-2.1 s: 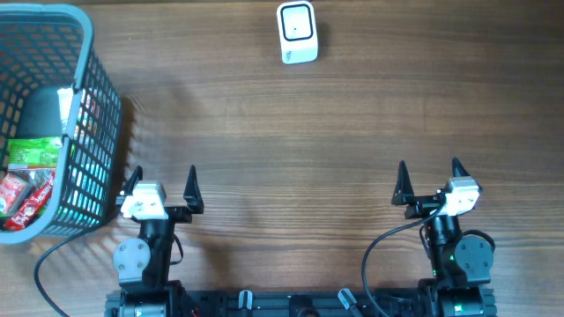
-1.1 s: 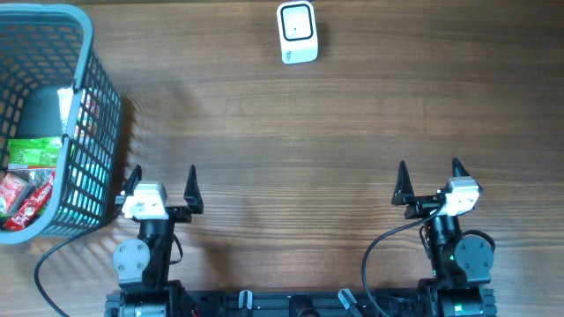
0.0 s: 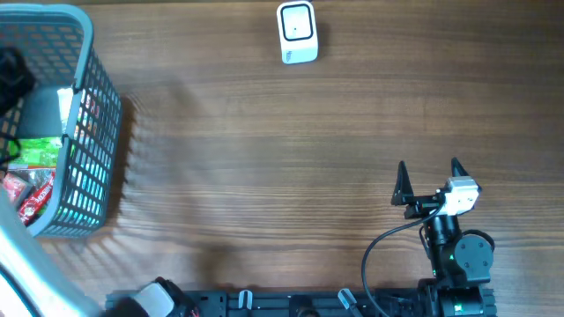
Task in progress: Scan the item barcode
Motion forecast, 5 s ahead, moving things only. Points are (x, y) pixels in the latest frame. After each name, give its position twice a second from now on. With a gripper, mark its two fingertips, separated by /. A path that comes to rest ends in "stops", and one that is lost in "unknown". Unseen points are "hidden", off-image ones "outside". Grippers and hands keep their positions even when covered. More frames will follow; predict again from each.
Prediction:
instant noodle cup: (78, 112) (78, 112) (78, 112) (68, 103) (46, 79) (114, 76) (261, 129) (313, 152) stops
left gripper: (9, 48)/(32, 77) (35, 84)/(58, 99) (53, 93)/(67, 115) (61, 89)/(69, 116) (55, 63)/(62, 95) (124, 60)/(134, 94) (256, 123)/(278, 138) (297, 142)/(330, 143) (201, 89)/(232, 99) (33, 64)/(53, 91) (6, 122)/(20, 142)

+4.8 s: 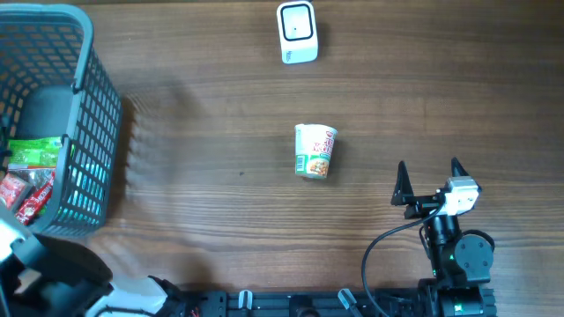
green and clear snack bag: (40, 165) (40, 165) (40, 165) (40, 165) (40, 164) (41, 162) (35, 156) (124, 85) (219, 117) (273, 155) (272, 155)
red coffee stick sachet: (32, 203) (32, 203) hidden (32, 203) hidden hidden hidden (164, 97) (205, 133) (236, 160) (236, 160)
small red tissue pack: (11, 193) hidden hidden hidden hidden hidden hidden (17, 173) (17, 173) (17, 173) hidden
left gripper: (0, 114)/(7, 145) (16, 134)/(41, 137) (32, 150)/(55, 151) (19, 141)/(46, 143) (34, 152)/(54, 152) (36, 153)/(50, 153) (30, 152)/(45, 152) (124, 95)/(139, 104) (210, 122)/(233, 126) (190, 108)/(216, 117) (84, 63)/(104, 86)

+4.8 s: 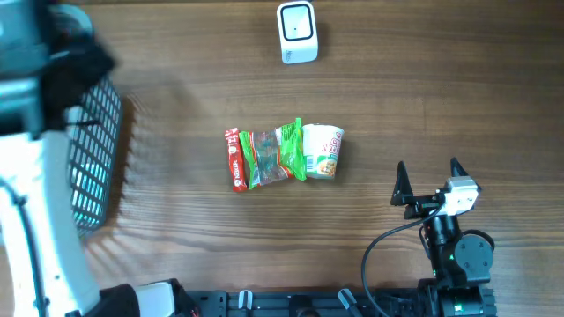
teal packet: (79, 197) (79, 195) (78, 192) (60, 125) (128, 100) (207, 142) (206, 153) stops
small red tissue pack: hidden hidden hidden hidden (17, 173) (17, 173) (17, 173) (17, 173) (17, 173) (19, 173) (28, 170)
left gripper: (90, 40)/(113, 65) (75, 98)/(91, 117) (61, 157)/(70, 169) (38, 107)/(44, 117) (112, 84)/(119, 88) (210, 127)/(232, 123) (91, 97)/(110, 101) (10, 103)/(25, 99) (16, 155)/(34, 129) (23, 170)/(46, 140) (21, 170)/(52, 133)

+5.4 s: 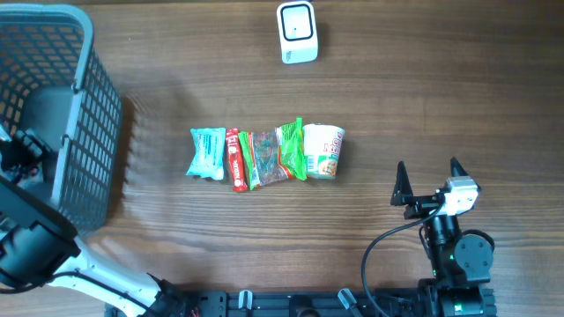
small red tissue pack: (29, 170) (51, 137) (55, 129) (22, 59) hidden hidden hidden (231, 164) stops
left gripper: (23, 176)/(48, 150) (51, 143)/(67, 106) (51, 141)/(63, 130) (16, 62)/(30, 79) (149, 107)/(171, 109) (282, 151)/(312, 139) (211, 105)/(239, 114) (139, 58)/(167, 90) (125, 48)/(152, 85) stops
right gripper: (402, 160)/(454, 158) (402, 160)/(454, 158) (402, 160)/(454, 158) (402, 160)/(454, 158) (402, 160)/(454, 158) (402, 160)/(454, 158) (402, 160)/(454, 158) (402, 160)/(454, 158) (400, 161)/(451, 158) (398, 163)/(449, 158) (397, 127)/(428, 132)

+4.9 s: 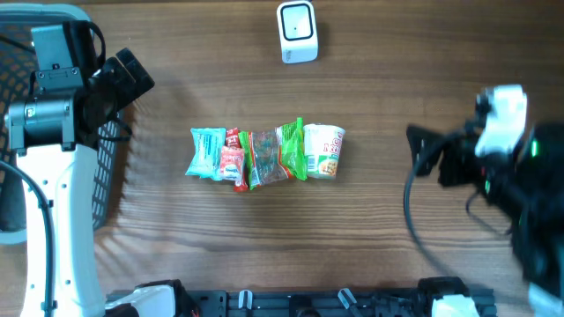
instant noodle cup: (323, 151) (323, 151) (320, 151) (317, 149) (310, 146) (312, 139) (326, 128) (326, 136) (321, 118) (324, 60) (316, 35)
right gripper: (409, 127)/(445, 132) (350, 127)/(362, 131) (318, 140)/(324, 144) (311, 142)/(316, 146) (305, 141)/(311, 145) (303, 136)/(308, 141) (326, 124)/(329, 130) (327, 132)/(330, 138) (317, 117)/(323, 123) (315, 62)/(323, 69) (307, 34)/(317, 40)

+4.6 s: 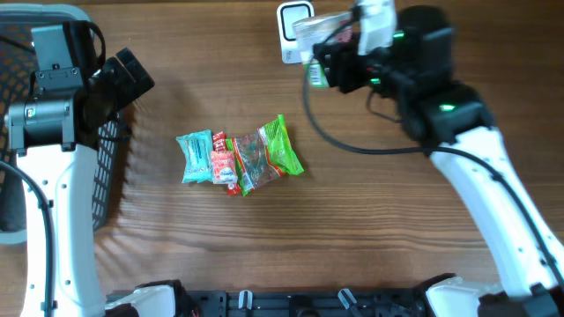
instant noodle cup: (324, 48) (313, 31) (303, 14) (348, 61) (352, 70) (357, 67) (412, 94) (444, 129) stops
green and clear snack bag: (264, 156) (264, 156) (264, 156) (264, 156) (264, 156) (264, 156) (264, 156) (264, 156) (264, 156) (265, 156) (342, 144)
right gripper: (315, 51)/(323, 58) (305, 30)/(316, 35) (296, 9)/(310, 12) (335, 36)/(349, 52) (338, 58)/(351, 44) (344, 70)/(359, 47) (392, 99)/(404, 77) (396, 129)/(402, 106) (277, 141)/(282, 123) (282, 160)/(277, 144) (330, 148)/(323, 122)

